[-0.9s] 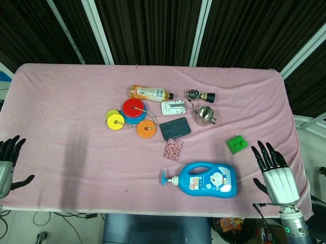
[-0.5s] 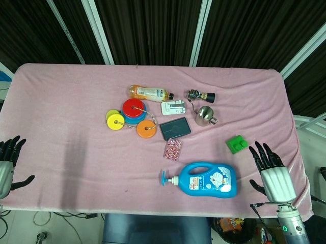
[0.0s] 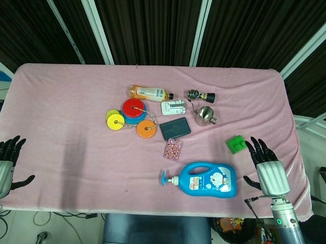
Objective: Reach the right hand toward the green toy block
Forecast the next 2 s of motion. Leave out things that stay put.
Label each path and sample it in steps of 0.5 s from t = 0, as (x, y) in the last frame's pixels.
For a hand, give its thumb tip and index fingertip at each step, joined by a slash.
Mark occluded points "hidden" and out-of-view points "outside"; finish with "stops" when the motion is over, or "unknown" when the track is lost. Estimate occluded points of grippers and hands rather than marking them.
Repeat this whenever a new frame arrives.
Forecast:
right robot hand: (244, 176)/(246, 141) (229, 159)/(230, 124) (226, 151)/(227, 118) (228, 151)/(231, 119) (228, 152)/(232, 121)

